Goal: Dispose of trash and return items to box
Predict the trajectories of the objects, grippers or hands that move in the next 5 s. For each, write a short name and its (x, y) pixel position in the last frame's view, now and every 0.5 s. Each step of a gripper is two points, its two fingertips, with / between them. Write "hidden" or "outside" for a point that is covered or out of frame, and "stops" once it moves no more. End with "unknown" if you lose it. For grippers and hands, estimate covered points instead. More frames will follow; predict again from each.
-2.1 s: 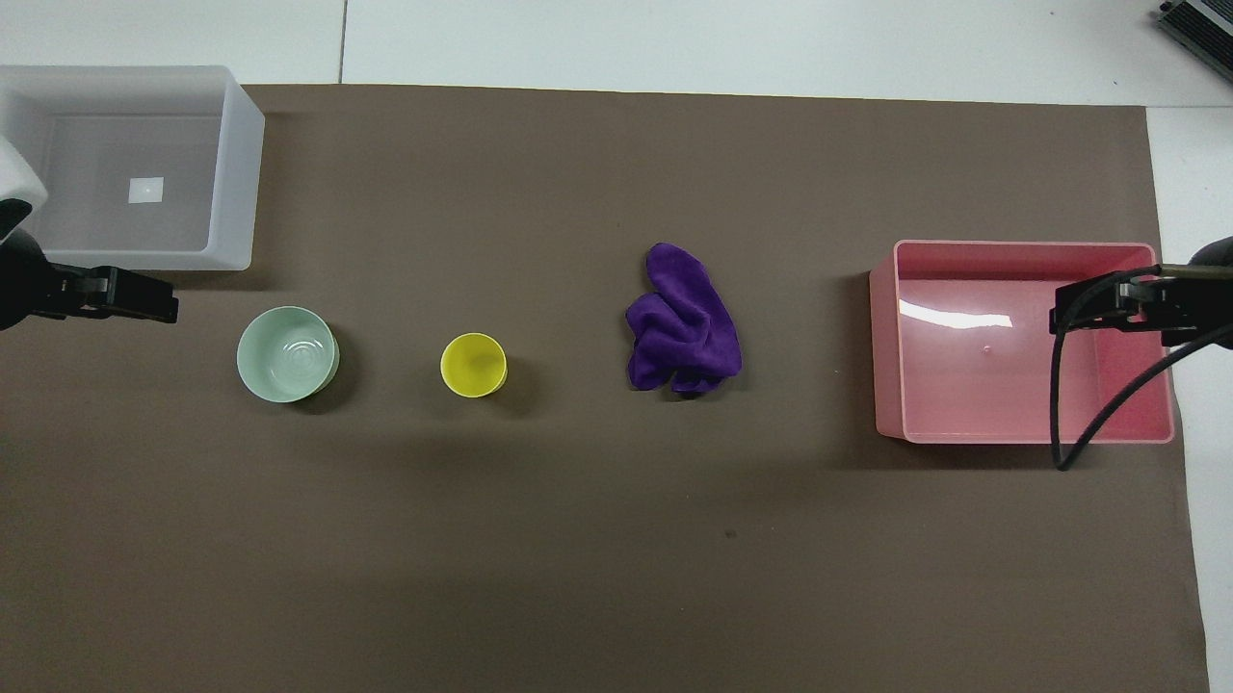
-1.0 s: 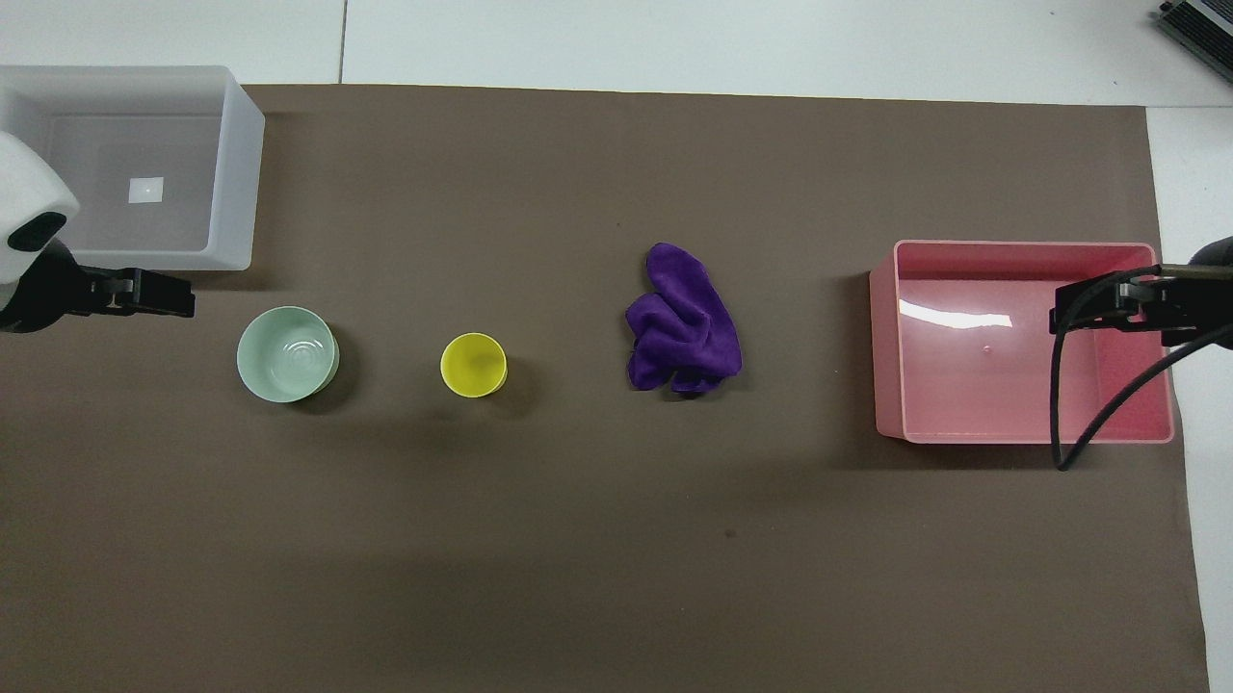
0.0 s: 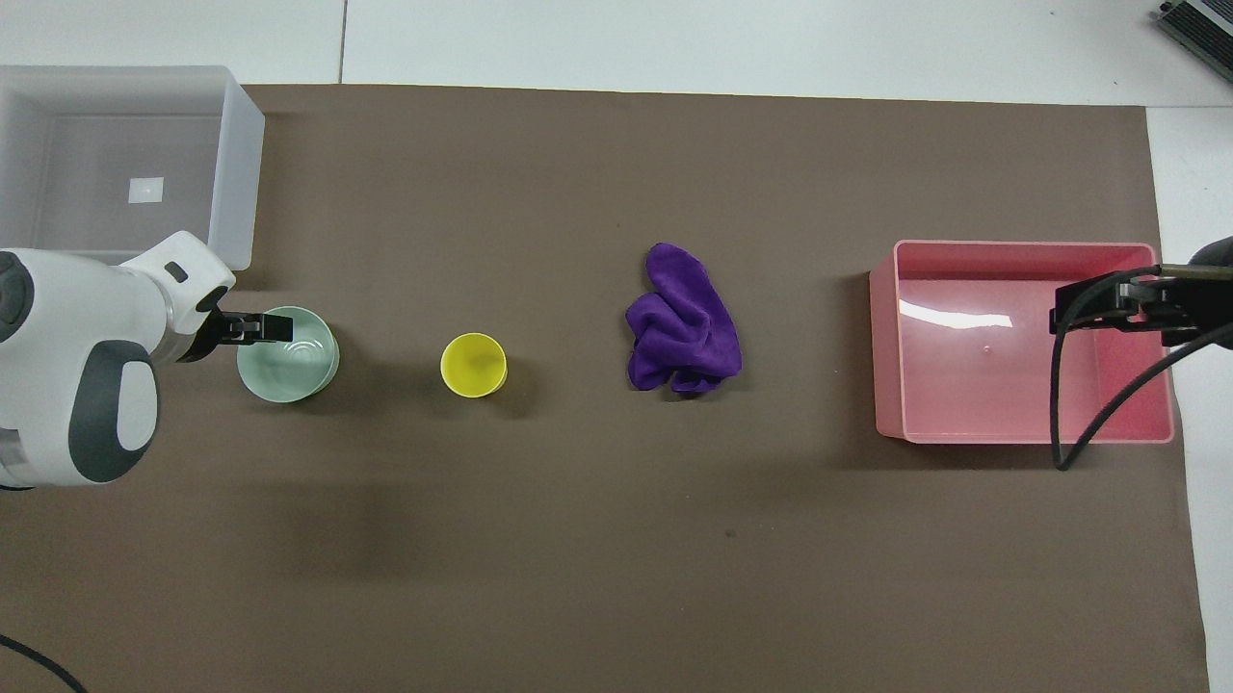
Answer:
pale green bowl: (287, 354) (287, 354) (293, 335) (246, 291) (171, 207) (112, 141) (109, 136) (118, 144) stops
purple cloth: (682, 325) (682, 325) (682, 325) (682, 325) (682, 325) (682, 325) (682, 325) (686, 324) (716, 316) (792, 300) (908, 288)
robot's left gripper: (280, 327)/(208, 328) (287, 334)/(222, 336) (259, 333)/(250, 333) (188, 292)/(185, 292) (136, 215)/(133, 216) (56, 135)/(53, 135) (68, 143)/(64, 144) (75, 144)/(72, 145) (84, 139)/(47, 145) (103, 151)/(39, 158) (212, 255)/(139, 253)
robot's right gripper: (1163, 333)/(1057, 322) (1163, 333)/(1057, 322) (1112, 312)/(1011, 306) (920, 293)/(831, 290) (773, 288)/(698, 287) (735, 317)/(668, 319) (723, 334)/(657, 339) (704, 342)/(679, 344) (723, 326)/(718, 327) (810, 308)/(804, 308) (934, 293)/(928, 292)

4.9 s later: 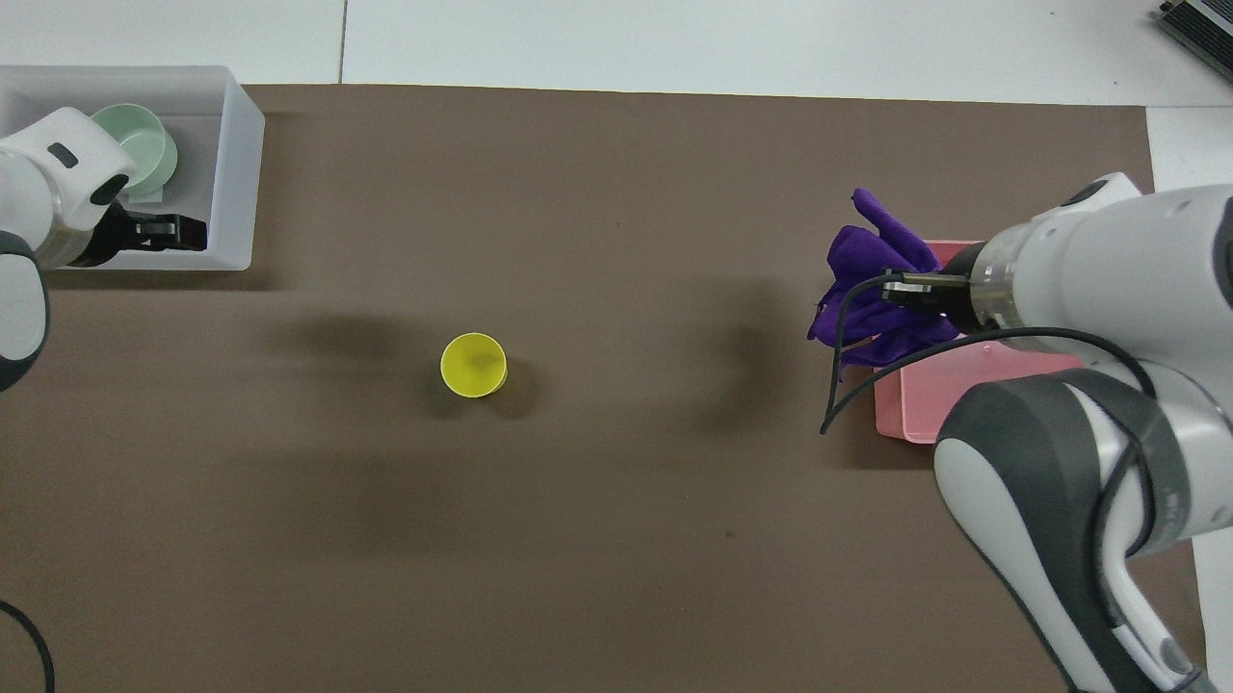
yellow cup: (474, 364) (474, 364) (474, 364) (471, 364) (426, 342) (274, 247) (135, 162) (79, 108) (79, 109) (96, 130) (103, 138)
purple cloth: (886, 289) (1040, 285) (1065, 305) (1016, 318) (985, 332) (973, 337) stops
robot's left gripper: (196, 240)/(124, 238) (358, 316)/(290, 314) (461, 343)/(400, 344) (472, 360)/(451, 359) (416, 350)/(413, 350) (243, 255)/(240, 255) (98, 165)/(95, 166) (50, 114)/(47, 115) (58, 121)/(56, 123) (82, 140)/(79, 142) (88, 134)/(51, 153)
robot's right gripper: (912, 297)/(906, 296) (1073, 289)/(1067, 288) (1101, 309)/(1094, 308) (1030, 336)/(1025, 335) (999, 348)/(987, 346) (1058, 320)/(988, 311) (1121, 313)/(1033, 305) (1180, 312)/(1080, 303) outside/(1138, 307) (1222, 330)/(1115, 320) (1219, 336)/(1113, 325)

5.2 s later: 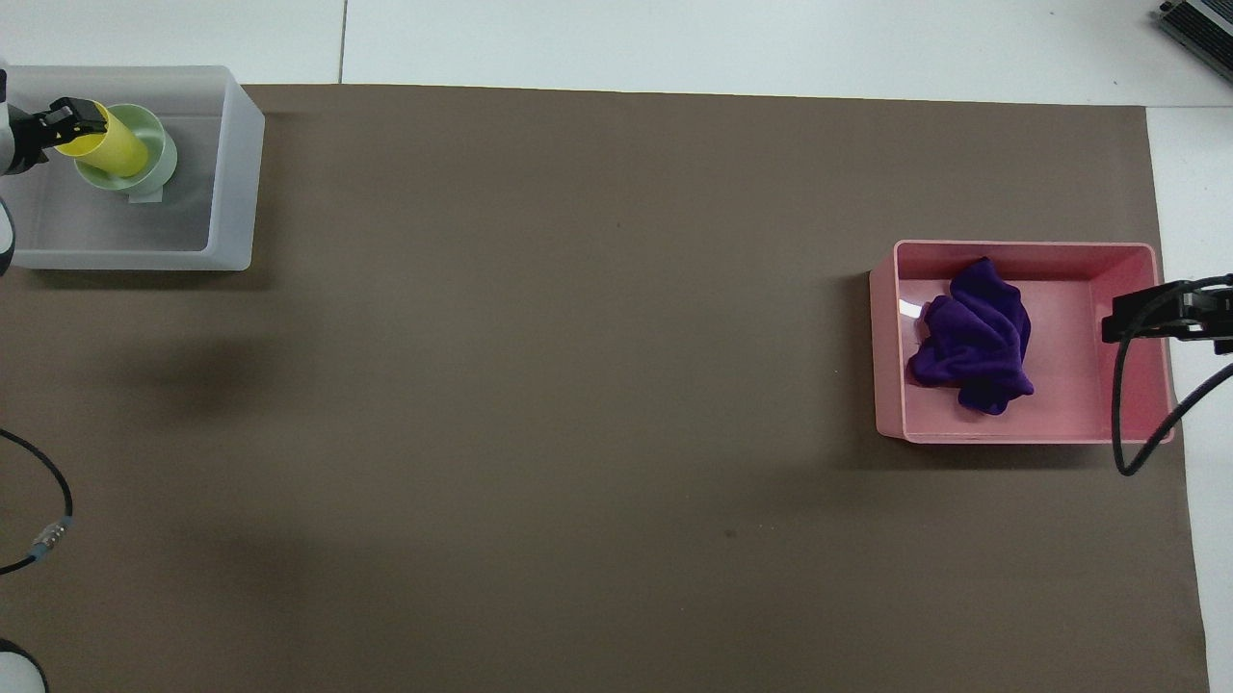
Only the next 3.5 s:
robot's left gripper: (90, 120)/(36, 147) (122, 168)/(36, 174) (201, 241)/(103, 229) (175, 302)/(72, 282) (134, 317)/(27, 299) (137, 317)/(28, 305) (126, 318)/(17, 308) (126, 318)/(18, 309)

